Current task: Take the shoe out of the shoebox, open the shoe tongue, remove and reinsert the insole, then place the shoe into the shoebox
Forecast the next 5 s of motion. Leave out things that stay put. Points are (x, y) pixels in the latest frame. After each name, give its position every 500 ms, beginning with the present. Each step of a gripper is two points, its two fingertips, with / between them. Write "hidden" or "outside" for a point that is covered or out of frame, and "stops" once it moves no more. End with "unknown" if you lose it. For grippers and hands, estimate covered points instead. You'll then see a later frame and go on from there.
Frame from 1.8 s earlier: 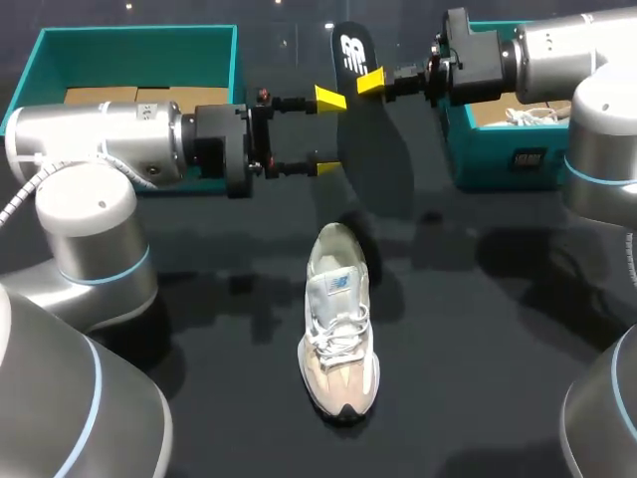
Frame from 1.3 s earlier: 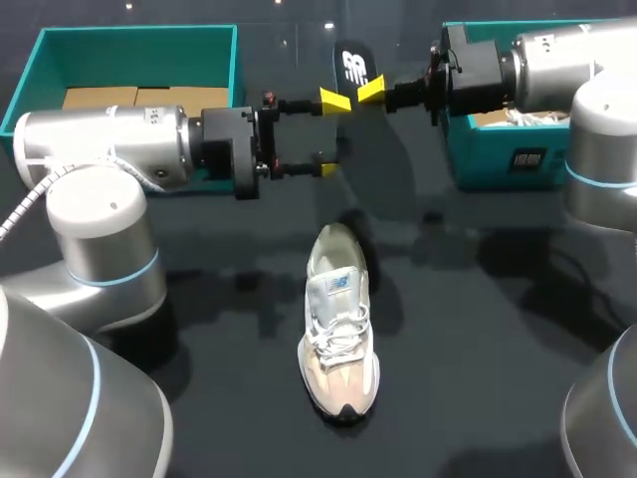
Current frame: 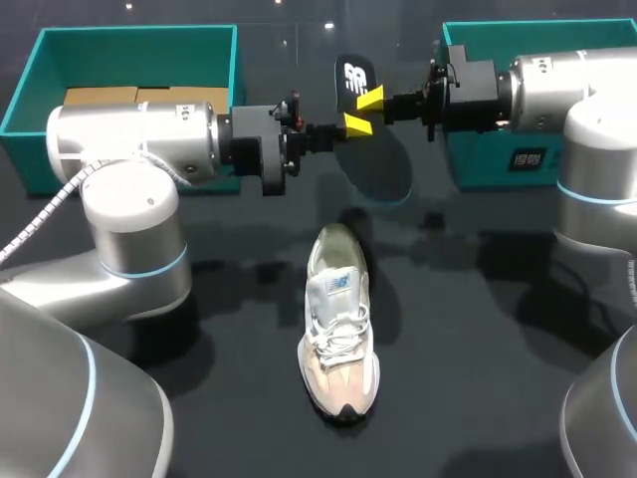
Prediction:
black and blue insole: (370, 132) (362, 138) (336, 144) (314, 148) (307, 129) (307, 125) (291, 118) (289, 109) (299, 141) (315, 177) (326, 186)
robot's left gripper: (370, 132)/(370, 134) (363, 133)/(362, 136) (334, 139)/(334, 142) (313, 147)/(313, 151) (303, 140)/(303, 144) (305, 139)/(305, 142) (292, 131)/(292, 133) (293, 116)/(293, 116) (303, 142)/(303, 141) (319, 170)/(319, 168) (332, 176)/(332, 174)
robot's right gripper: (357, 105)/(357, 107) (358, 96)/(360, 117) (377, 96)/(378, 134) (384, 99)/(385, 137) (420, 106)/(419, 144) (427, 112)/(425, 150) (444, 123)/(442, 160) (443, 121)/(442, 158) (443, 121)/(442, 158) (443, 122)/(447, 156) (445, 104)/(466, 138)

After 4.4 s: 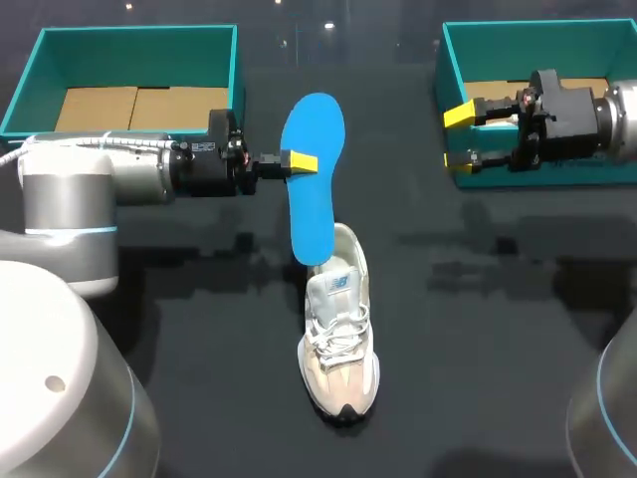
black and blue insole: (313, 175) (324, 185) (334, 188) (341, 189) (347, 189) stops
robot's left gripper: (317, 166)/(317, 165) (329, 175)/(329, 174) (341, 178)/(341, 176) (343, 174)/(343, 172) (351, 175)/(351, 173) stops
robot's right gripper: (443, 123)/(444, 158) (446, 108)/(464, 141) (432, 91)/(467, 120) (418, 84)/(466, 105) (381, 74)/(440, 91) (353, 75)/(419, 81) (344, 85)/(413, 83) (332, 81)/(400, 82) (361, 78)/(427, 91) (396, 92)/(455, 115) (414, 105)/(459, 139)

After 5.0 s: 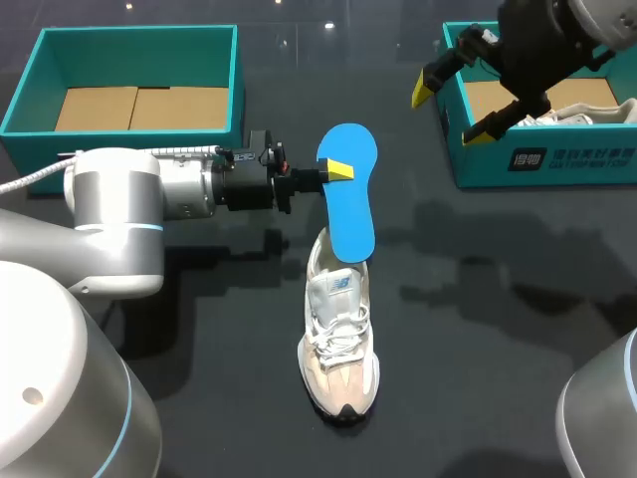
black and blue insole: (348, 189) (346, 176) (341, 160) (330, 131) (327, 124) (320, 118) (314, 122) (314, 142) (316, 152) (321, 153) (327, 153)
robot's left gripper: (353, 175)/(353, 173) (353, 172)/(352, 170) (344, 151)/(344, 150) (334, 135)/(333, 135) (327, 132)/(327, 134) (329, 131)/(328, 134) (319, 142)/(319, 146) (314, 150)/(313, 154) (317, 153)/(316, 156) (314, 149)/(315, 152) (325, 150)/(325, 153)
robot's right gripper: (414, 105)/(459, 139) (426, 113)/(453, 154) (432, 119)/(443, 165) (428, 127)/(435, 174) (426, 130)/(430, 177) (426, 129)/(430, 177) (426, 129)/(430, 177) (425, 129)/(429, 177) (426, 129)/(430, 176) (411, 132)/(415, 179) (397, 137)/(399, 183)

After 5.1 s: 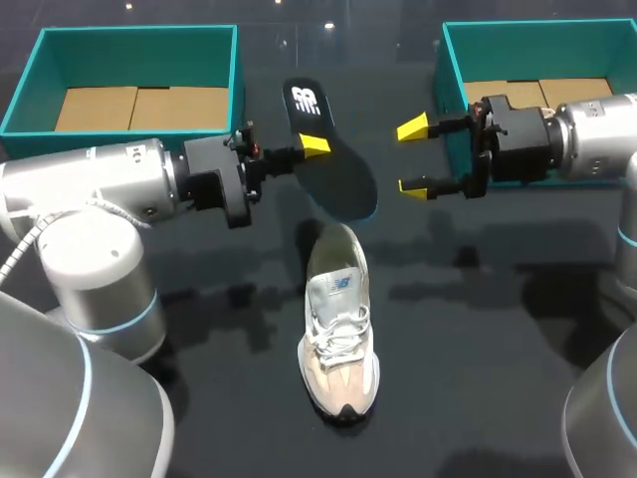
black and blue insole: (328, 153) (347, 148) (351, 145) (355, 146) (355, 146) (356, 147) (361, 148) (363, 153) (366, 150) (366, 146) (364, 144)
robot's left gripper: (329, 149)/(329, 151) (347, 145)/(346, 148) (352, 143)/(352, 145) (355, 143)/(355, 146) (356, 143)/(356, 146) (356, 143)/(356, 145) (353, 138)/(351, 152) (316, 139)/(302, 185) (304, 136)/(286, 183) (287, 149)/(271, 205) (285, 166)/(275, 226)
robot's right gripper: (395, 139)/(397, 185) (371, 143)/(374, 184) (365, 153)/(367, 171) (358, 157)/(360, 172) (352, 160)/(353, 170) (351, 164)/(351, 167) (351, 163)/(351, 165) (359, 170)/(360, 172) (358, 165)/(359, 167) (363, 164)/(363, 165) (363, 159)/(364, 160)

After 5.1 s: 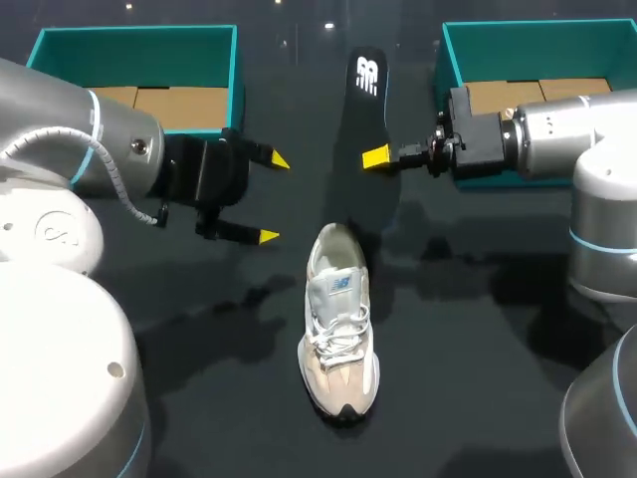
black and blue insole: (363, 143) (362, 152) (357, 163) (353, 166) (348, 168) (343, 169) (340, 170) (338, 171) (338, 176) (339, 180) (340, 187)
robot's left gripper: (283, 173)/(275, 232) (266, 189)/(269, 241) (269, 220)/(267, 270) (279, 226)/(275, 275) (282, 237)/(276, 285) (284, 241)/(278, 288) (290, 242)/(286, 289) stops
robot's right gripper: (363, 162)/(363, 163) (360, 174)/(360, 175) (353, 190)/(354, 190) (348, 191)/(349, 191) (342, 195)/(342, 195) (337, 196)/(337, 196) (331, 195)/(331, 195) (332, 198)/(332, 198) (329, 207)/(330, 206) (331, 214)/(332, 212) (338, 217)/(338, 216)

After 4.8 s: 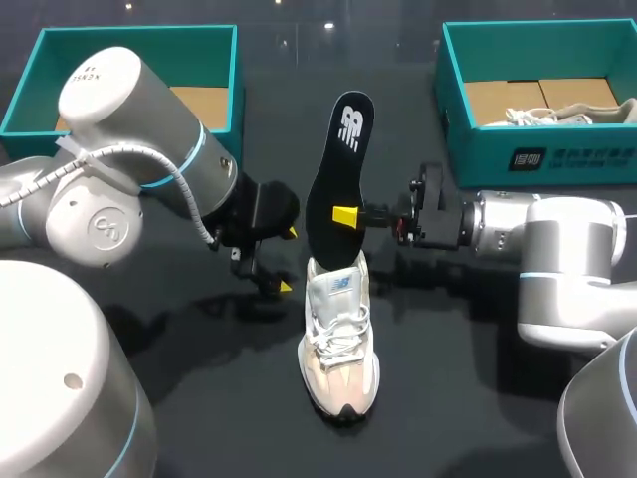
black and blue insole: (339, 183) (341, 192) (342, 201) (340, 213) (337, 225) (336, 235) (335, 238) (334, 236) (334, 235) (334, 236) (336, 246)
robot's right gripper: (333, 214)/(333, 212) (341, 224)/(341, 223) (337, 230)/(337, 228) (336, 240)/(335, 239) (333, 256)/(333, 255) (334, 272)/(334, 271) (329, 276)/(329, 272) (326, 271)/(326, 265) (324, 262)/(324, 255) (325, 246)/(325, 240) (325, 247)/(325, 246)

